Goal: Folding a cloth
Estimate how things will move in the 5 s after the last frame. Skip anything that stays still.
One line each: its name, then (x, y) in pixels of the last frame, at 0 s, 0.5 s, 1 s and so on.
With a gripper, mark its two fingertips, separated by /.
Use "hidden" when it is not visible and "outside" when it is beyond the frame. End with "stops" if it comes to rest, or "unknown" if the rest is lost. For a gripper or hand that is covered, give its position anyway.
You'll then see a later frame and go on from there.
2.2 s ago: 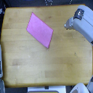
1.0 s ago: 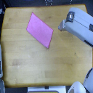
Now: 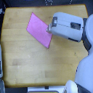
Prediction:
pink cloth: (40, 30) (40, 30) (40, 30) (40, 30) (40, 30) (41, 30) (41, 30) (41, 30) (41, 29) (41, 29) (41, 28)
robot gripper: (49, 33)/(57, 33) (48, 37)/(56, 37) (48, 39)/(56, 39) (48, 39)/(55, 39) (49, 39)/(54, 39) (50, 39)/(53, 39) (50, 38)/(52, 38) (51, 37)/(52, 37) (51, 35)/(52, 35) (51, 33)/(52, 33) (51, 30)/(52, 30)

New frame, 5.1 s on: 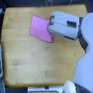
pink cloth: (41, 28) (39, 27) (36, 25) (34, 24) (33, 24) (32, 24) stops
robot gripper: (51, 30)/(52, 30) (44, 26)/(45, 26) (38, 23)/(39, 23) (32, 21)/(33, 21) (27, 23)/(28, 23) (26, 23)/(27, 24) (25, 24)/(27, 24) (24, 23)/(28, 23) (24, 22)/(29, 23) (24, 22)/(31, 23) (25, 20)/(33, 21)

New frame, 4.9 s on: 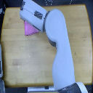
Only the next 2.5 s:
robot gripper: (24, 21)/(33, 22) (26, 16)/(34, 18) (29, 14)/(37, 15) (37, 15)/(46, 16) (48, 17)/(57, 18) (57, 19)/(66, 20)

